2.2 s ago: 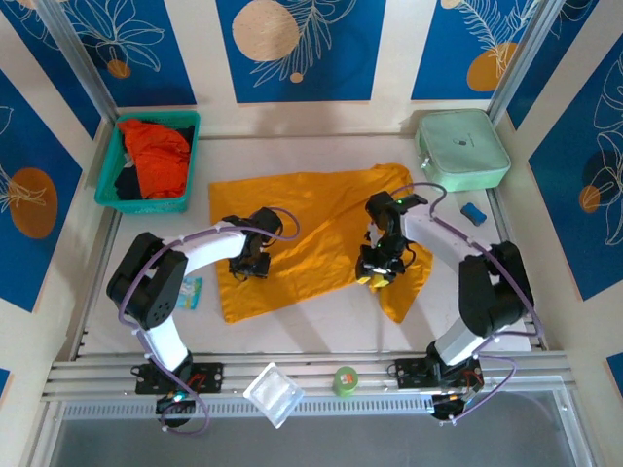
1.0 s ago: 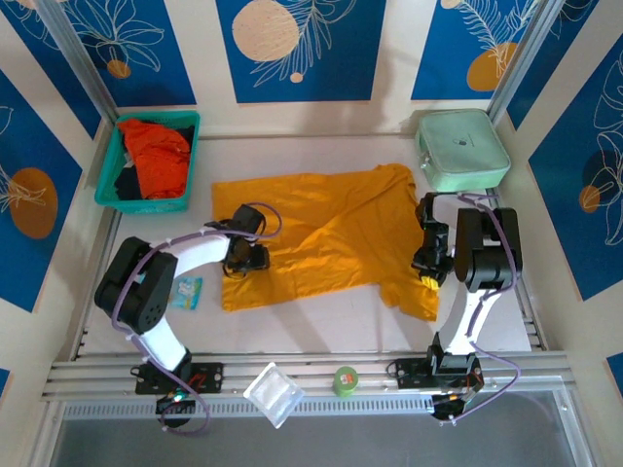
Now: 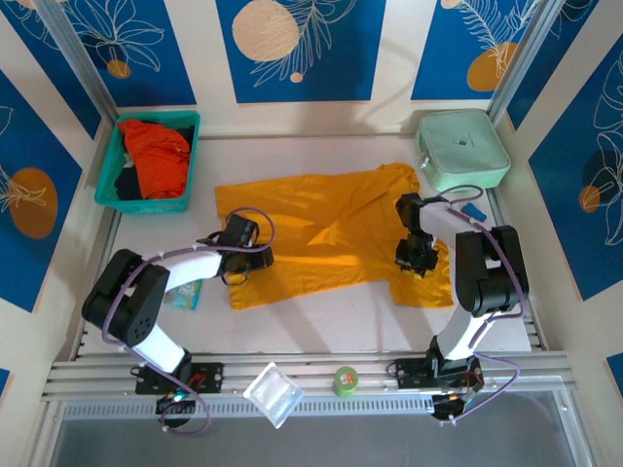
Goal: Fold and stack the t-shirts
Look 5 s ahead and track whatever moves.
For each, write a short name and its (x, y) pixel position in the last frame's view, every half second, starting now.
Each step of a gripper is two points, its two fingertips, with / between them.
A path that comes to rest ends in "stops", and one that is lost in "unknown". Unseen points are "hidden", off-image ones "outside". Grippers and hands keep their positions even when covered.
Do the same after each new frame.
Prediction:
orange-yellow t-shirt: (331, 234) (332, 236) (318, 248) (311, 254) (316, 252) (329, 247) stops
robot's left gripper: (249, 268)/(266, 263) (250, 267)/(266, 262) (227, 286)/(247, 281) (227, 263)/(248, 259) (239, 252)/(258, 248) (244, 245)/(262, 241) (239, 239)/(262, 235) (240, 221)/(260, 219) (239, 249)/(257, 246) stops
robot's right gripper: (413, 275)/(417, 276) (401, 296)/(405, 297) (395, 310)/(399, 311) (408, 251)/(413, 254) (413, 236)/(427, 241) (432, 241)/(438, 244) (435, 240)/(443, 244) (410, 201)/(427, 205) (393, 181)/(408, 179) (390, 180)/(401, 177) (395, 180)/(395, 180)

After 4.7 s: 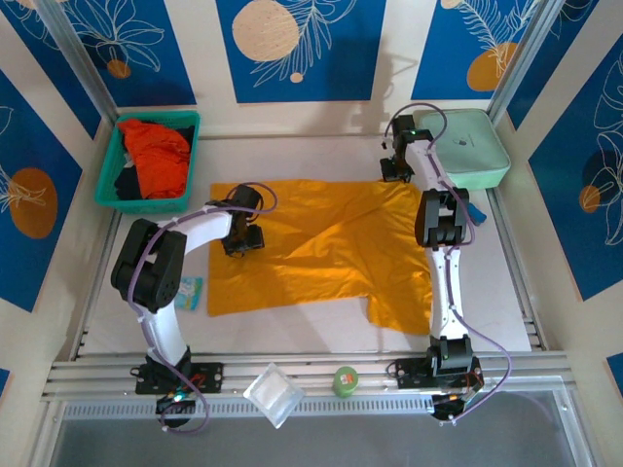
robot's left gripper: (239, 250)/(257, 247) (239, 250)/(257, 247) (239, 250)/(257, 247) (239, 251)/(257, 248) (239, 251)/(257, 248) (239, 251)/(257, 248) (240, 251)/(258, 248) (244, 248)/(261, 245) (245, 243)/(265, 240) (252, 230)/(271, 229) (251, 224)/(268, 223)
robot's right gripper: (394, 179)/(394, 179) (394, 175)/(394, 175) (358, 249)/(367, 248) (382, 208)/(395, 212) (367, 213)/(382, 219) (368, 208)/(368, 208) (386, 132)/(386, 132) (381, 158)/(401, 156) (415, 197)/(429, 199) (411, 201)/(425, 205) (402, 187)/(402, 187)

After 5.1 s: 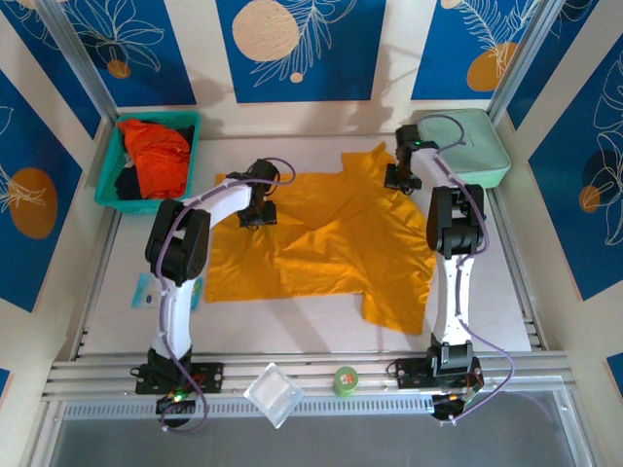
robot's left gripper: (250, 224)/(267, 223) (251, 224)/(267, 223) (251, 224)/(267, 223) (251, 224)/(267, 223) (251, 224)/(267, 223) (251, 224)/(267, 223) (250, 225)/(266, 223) (245, 226)/(265, 224) (243, 230)/(264, 230) (240, 241)/(263, 240) (240, 253)/(262, 250)
robot's right gripper: (398, 188)/(398, 188) (359, 199)/(370, 194) (401, 191)/(417, 195) (384, 204)/(399, 211) (388, 204)/(388, 204) (414, 189)/(414, 189) (434, 192)/(442, 195) (426, 194)/(447, 202) (428, 249)/(441, 256) (441, 261)/(442, 261) (444, 273)/(444, 273)

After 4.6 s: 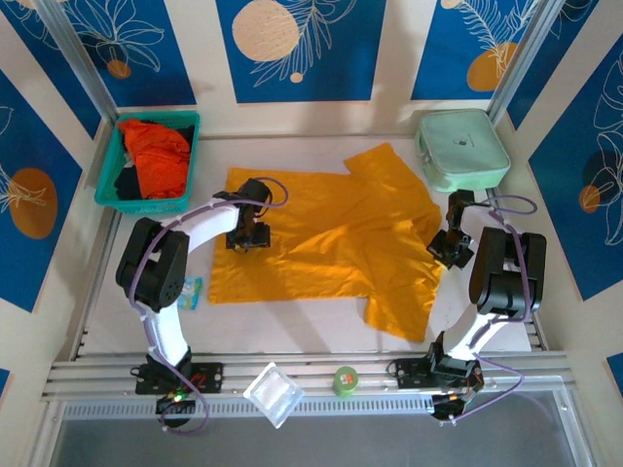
robot's left gripper: (240, 244)/(262, 244) (240, 253)/(261, 251) (232, 259)/(253, 256) (231, 242)/(254, 240) (238, 271)/(256, 269) (233, 278)/(254, 276) (231, 289)/(253, 288) (238, 275)/(260, 275) (229, 255)/(251, 256) (230, 190)/(250, 190) (242, 200)/(257, 201)
robot's right gripper: (443, 265)/(444, 265) (446, 269)/(446, 270) (445, 255)/(451, 257) (435, 253)/(438, 254) (405, 280)/(406, 280) (418, 286)/(418, 286) (416, 286)/(416, 286) (413, 263)/(413, 263) (412, 254)/(412, 254) (400, 182)/(412, 184) (387, 186)/(397, 187)

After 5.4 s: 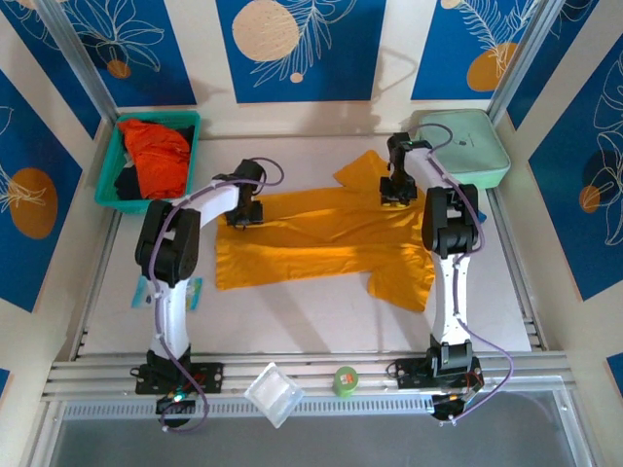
robot's left gripper: (239, 222)/(255, 222) (239, 227)/(259, 227) (222, 192)/(241, 191) (218, 202)/(234, 201) (216, 205)/(231, 204) (223, 202)/(231, 202) (227, 205)/(228, 205) (231, 197)/(231, 197) (230, 203)/(231, 203) (228, 206)/(229, 206) (227, 208)/(227, 208)
robot's right gripper: (389, 205)/(398, 206) (398, 220)/(406, 221) (406, 198)/(417, 200) (405, 215)/(412, 216) (403, 215)/(410, 216) (403, 219)/(409, 220) (402, 210)/(412, 212) (401, 177)/(417, 178) (396, 192)/(407, 192) (398, 213)/(398, 214) (390, 214)/(402, 215)

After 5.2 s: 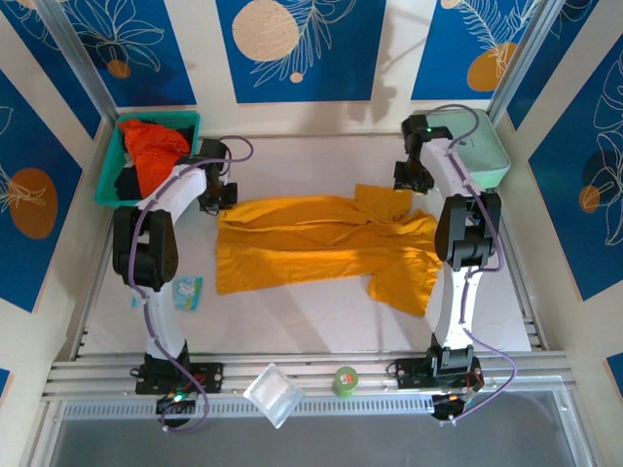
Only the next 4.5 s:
orange-yellow t-shirt: (337, 244) (337, 244) (337, 244) (337, 243) (336, 240) (333, 197) (380, 233) (363, 236) (346, 239) (329, 223)
robot's left gripper: (227, 207)/(228, 207) (227, 207)/(228, 207) (227, 208)/(228, 208) (227, 209)/(228, 209) (225, 195)/(225, 195) (189, 146)/(190, 146) (100, 181)/(101, 181) (83, 179)/(84, 180) (195, 164)/(195, 164) (229, 159)/(229, 159)
robot's right gripper: (403, 191)/(416, 193) (405, 193)/(416, 193) (405, 197)/(416, 196) (411, 197)/(411, 197) (410, 178)/(411, 178) (474, 117)/(475, 117) (595, 183)/(595, 183) (583, 163)/(583, 163) (440, 115)/(440, 115) (407, 125)/(407, 125)

